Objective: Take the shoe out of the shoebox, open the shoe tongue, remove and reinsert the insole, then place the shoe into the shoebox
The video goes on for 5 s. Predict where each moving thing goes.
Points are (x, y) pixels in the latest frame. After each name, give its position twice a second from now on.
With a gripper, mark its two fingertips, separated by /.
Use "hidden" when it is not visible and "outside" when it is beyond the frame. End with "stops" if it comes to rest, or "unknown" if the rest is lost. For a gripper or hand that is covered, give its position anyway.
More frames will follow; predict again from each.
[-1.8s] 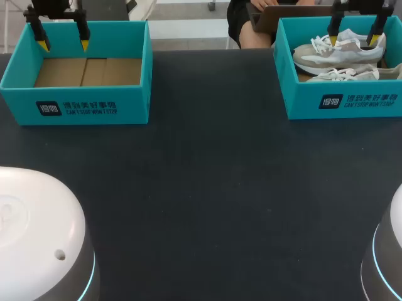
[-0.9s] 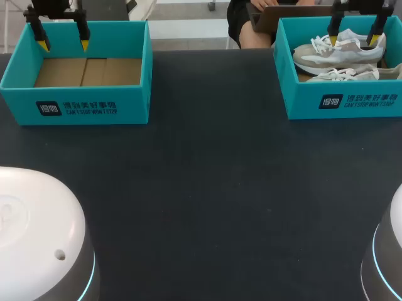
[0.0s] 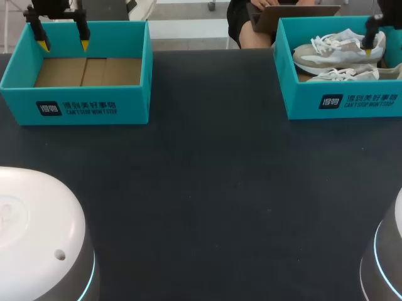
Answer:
white sneaker: (357, 82) (357, 82) (357, 82) (357, 82) (355, 74) (353, 53) (349, 38) (345, 31) (326, 39) (296, 56) (274, 74)
robot's right gripper: (367, 59)/(399, 55) (380, 70)/outside (393, 74)/outside (391, 82)/outside (398, 83)/outside outside outside outside outside (365, 44)/(369, 43) (324, 84)/(328, 83)

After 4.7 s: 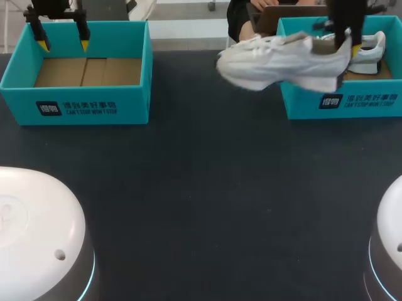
white sneaker: (284, 63) (267, 81) (250, 100) (212, 144) (197, 177) (197, 191) stops
robot's right gripper: (346, 59)/(350, 58) (312, 98)/(316, 97) (312, 100)/(315, 100) (277, 145)/(280, 144) (258, 171)/(262, 170) (255, 182)/(258, 181) (242, 182)/(264, 174) (226, 185)/(254, 162) (229, 193)/(250, 165) (248, 198)/(253, 167) (272, 193)/(275, 164)

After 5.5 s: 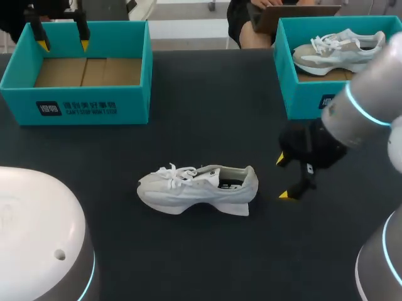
white sneaker: (198, 190) (198, 190) (198, 190) (198, 190) (198, 190) (198, 190) (198, 190) (198, 191) (198, 191) (210, 187) (210, 186)
robot's right gripper: (283, 199)/(280, 170) (284, 197)/(281, 168) (286, 200)/(284, 170) (275, 206)/(276, 177) (275, 205)/(275, 175) (258, 205)/(262, 176) (244, 210)/(248, 181) (231, 210)/(235, 182) (227, 208)/(230, 184) (241, 202)/(239, 178) (243, 200)/(240, 177)

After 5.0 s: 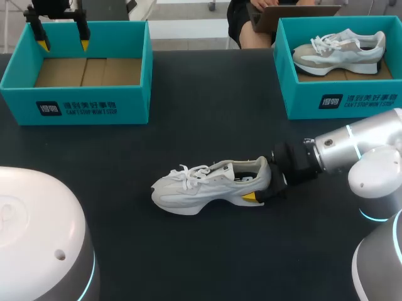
robot's left gripper: (51, 52)/(84, 52) (51, 52)/(84, 52) (58, 56)/(92, 52) (87, 83)/(121, 77) (135, 106)/(169, 98) (153, 118)/(189, 114) (155, 120)/(191, 116) (177, 153)/(214, 149) (194, 169)/(229, 166) (203, 174)/(236, 173) (198, 179)/(231, 180)

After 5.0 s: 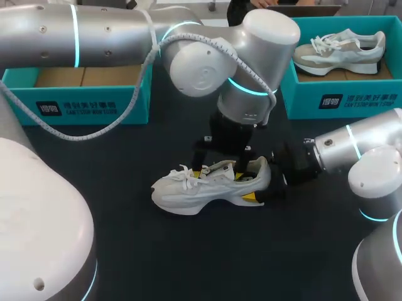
robot's left gripper: (198, 179)/(231, 180) (192, 176)/(223, 177) (198, 175)/(204, 174) (180, 182)/(182, 181) (162, 196)/(164, 195) (155, 192)/(175, 187) (162, 165)/(198, 155) (185, 140)/(226, 140) (196, 133)/(229, 147) (211, 149)/(220, 161) (214, 159)/(214, 160)

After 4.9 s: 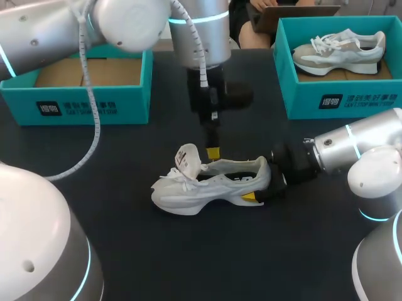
robot's left gripper: (214, 159)/(214, 159) (216, 159)/(216, 159) (223, 166)/(223, 167) (225, 169)/(225, 169) (230, 172)/(230, 172) (230, 175)/(230, 176) (231, 186)/(231, 187) (230, 191)/(230, 196) (226, 195)/(226, 199) (226, 195)/(226, 195) (221, 189)/(221, 189)

